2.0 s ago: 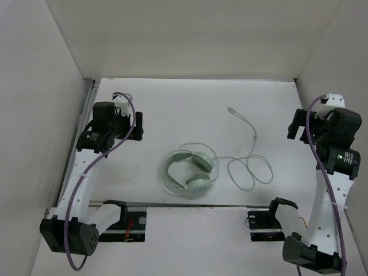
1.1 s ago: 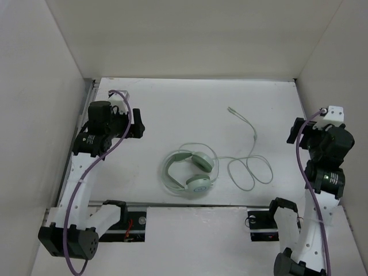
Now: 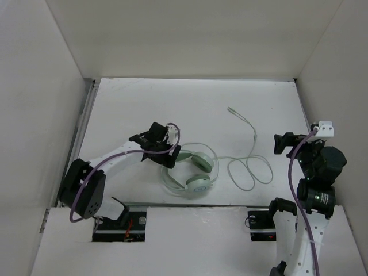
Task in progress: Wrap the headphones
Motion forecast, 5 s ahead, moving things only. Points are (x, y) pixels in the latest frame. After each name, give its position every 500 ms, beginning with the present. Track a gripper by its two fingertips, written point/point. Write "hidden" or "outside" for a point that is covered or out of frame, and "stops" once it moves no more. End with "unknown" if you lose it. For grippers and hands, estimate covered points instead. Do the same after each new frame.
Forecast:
mint green headphones: (189, 171) (189, 171) (191, 162) (197, 139) (198, 121) (186, 104) (173, 92) (162, 67) (156, 54) (152, 50) (154, 51)
mint green headphone cable: (240, 157) (240, 157) (240, 157) (240, 157) (240, 157) (240, 156) (239, 155) (238, 150) (234, 147) stops
robot's left gripper: (159, 158)/(173, 165) (162, 160)/(171, 165) (167, 161)/(168, 162) (167, 146)/(168, 147) (170, 104)/(172, 105) (151, 82)/(153, 83) (140, 81)/(142, 82) (129, 63)/(131, 63) (124, 57)/(126, 56) (117, 50)/(119, 49) (122, 56)/(123, 55)
robot's right gripper: (276, 134)/(299, 134) (278, 134)/(301, 135) (279, 134)/(302, 135) (278, 133)/(301, 135) (262, 127)/(282, 120) (219, 131)/(231, 112) (197, 110)/(213, 95) (180, 88)/(197, 78) (169, 115)/(182, 104) (173, 136)/(177, 130) (175, 129)/(182, 120)

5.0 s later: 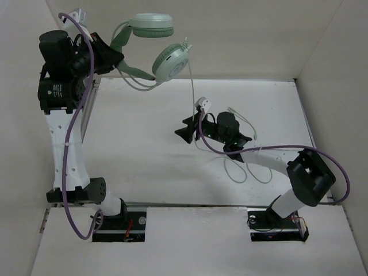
mint green headphones: (154, 51) (160, 63) (160, 63) (152, 51) (143, 41) (149, 53) (164, 74) (183, 103) (194, 115) (203, 121) (210, 115)
mint green headphone cable: (233, 147) (234, 148) (234, 147) (235, 145) (230, 143) (232, 138) (237, 136) (242, 127) (239, 129) stops
robot's left gripper: (121, 54)/(122, 54) (128, 65)/(130, 65) (127, 65)/(129, 65) (116, 53)/(118, 53) (106, 45)/(108, 44) (114, 60)/(116, 60) (123, 71)/(125, 71) (153, 97)/(155, 97) (166, 103)/(167, 104) (176, 104)/(177, 105) (179, 96)/(181, 97)
robot's right gripper: (175, 131)/(182, 121) (173, 124)/(180, 112) (178, 121)/(187, 108) (180, 122)/(190, 111) (185, 142)/(186, 140) (200, 109)/(200, 109) (206, 110)/(206, 110) (221, 51)/(221, 51) (219, 59)/(219, 59) (216, 72)/(216, 72) (217, 86)/(217, 84)

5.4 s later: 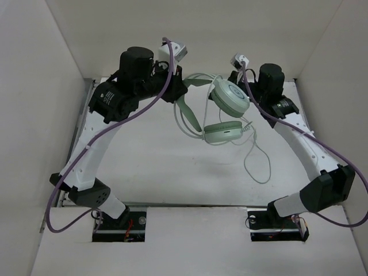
mint green headphones: (214, 109) (202, 78) (188, 57) (175, 56) (181, 78) (200, 105) (209, 109) (212, 104) (216, 99) (203, 70) (189, 48)
mint green headphone cable: (238, 131) (231, 124) (219, 113) (212, 112) (217, 118) (225, 126) (227, 125) (225, 121) (224, 118) (211, 97) (198, 80)
robot's left gripper: (185, 88)/(187, 89) (170, 68)/(171, 69) (153, 53)/(155, 53) (133, 51)/(135, 50) (147, 71)/(149, 72) (173, 90)/(175, 91) (182, 95)/(184, 96) (187, 99)/(189, 100) (187, 83)/(189, 84) (175, 60)/(177, 61) (150, 47)/(152, 47)
robot's right gripper: (208, 96)/(209, 94) (202, 130)/(203, 128) (204, 142)/(205, 140) (202, 150)/(202, 150) (206, 112)/(206, 112) (220, 84)/(220, 84) (230, 73)/(230, 73) (219, 83)/(221, 82) (212, 105)/(214, 104) (200, 136)/(202, 134) (195, 149)/(195, 149)

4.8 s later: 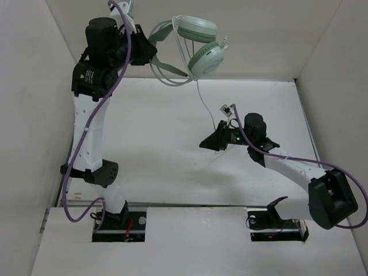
mint green headphones: (191, 49) (188, 57) (187, 74) (185, 90) (196, 105) (210, 116) (215, 111) (219, 98) (214, 74) (208, 51) (198, 43)
mint green headphone cable: (201, 83) (198, 85) (198, 92) (198, 100) (207, 110) (218, 117) (218, 112) (216, 102) (212, 83) (207, 65) (197, 59)
robot's left gripper: (154, 49)/(156, 49) (143, 50)/(145, 50) (138, 67)/(140, 67) (150, 76)/(152, 76) (170, 92)/(171, 93) (182, 102)/(183, 103) (183, 102)/(184, 103) (188, 74)/(189, 76) (180, 57)/(182, 57) (167, 40)/(169, 41) (152, 33)/(155, 33)
robot's right gripper: (199, 145)/(200, 144) (192, 144)/(192, 144) (197, 115)/(197, 115) (198, 100)/(198, 100) (219, 63)/(219, 63) (230, 60)/(230, 60) (236, 65)/(237, 64) (220, 86)/(221, 86) (209, 105)/(209, 105) (200, 111)/(200, 110) (197, 114)/(197, 114)

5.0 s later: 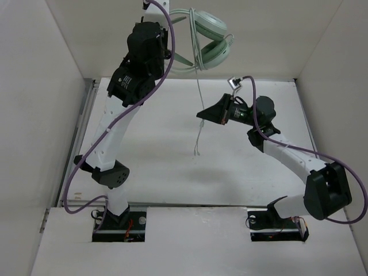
mint green headphones: (198, 41) (199, 66) (204, 82) (208, 96) (207, 104) (209, 112) (214, 121) (213, 131) (208, 142) (202, 143) (202, 131)
mint green headphone cable: (197, 57) (199, 76) (204, 88) (208, 99) (209, 107) (214, 115) (216, 123) (214, 132) (208, 143) (204, 144) (204, 131)
robot's left gripper: (153, 33)/(155, 33) (159, 51)/(161, 51) (168, 64)/(170, 65) (174, 78)/(176, 80) (175, 89)/(177, 90) (181, 101)/(183, 102) (186, 106)/(188, 108) (187, 111)/(189, 112) (183, 121)/(184, 123) (178, 122)/(179, 124) (176, 120)/(178, 121)
robot's right gripper: (197, 114)/(197, 114) (202, 104)/(202, 103) (211, 100)/(211, 100) (220, 96)/(220, 96) (216, 88)/(216, 87) (213, 91)/(213, 91) (217, 102)/(218, 99) (220, 108)/(220, 102) (218, 123)/(217, 118) (221, 117)/(221, 113) (233, 104)/(235, 101)

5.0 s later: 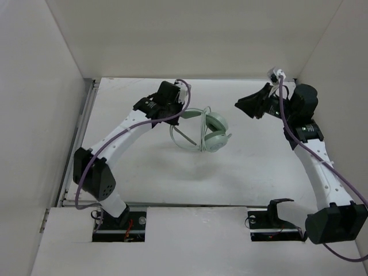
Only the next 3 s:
mint green headphones: (202, 130) (202, 117) (202, 120) stops
mint green headphone cable: (204, 130) (206, 117) (204, 119) (199, 120) stops
robot's left gripper: (176, 119)/(178, 120) (179, 115)/(180, 116) (177, 118)/(183, 118) (162, 110)/(180, 109) (98, 88)/(125, 92) (53, 137)/(79, 133) (56, 136)/(81, 134)
robot's right gripper: (235, 103)/(237, 100) (256, 104)/(260, 102) (266, 104)/(271, 102) (268, 108)/(272, 106) (292, 112)/(301, 113) (293, 133)/(315, 138) (297, 138)/(318, 145)

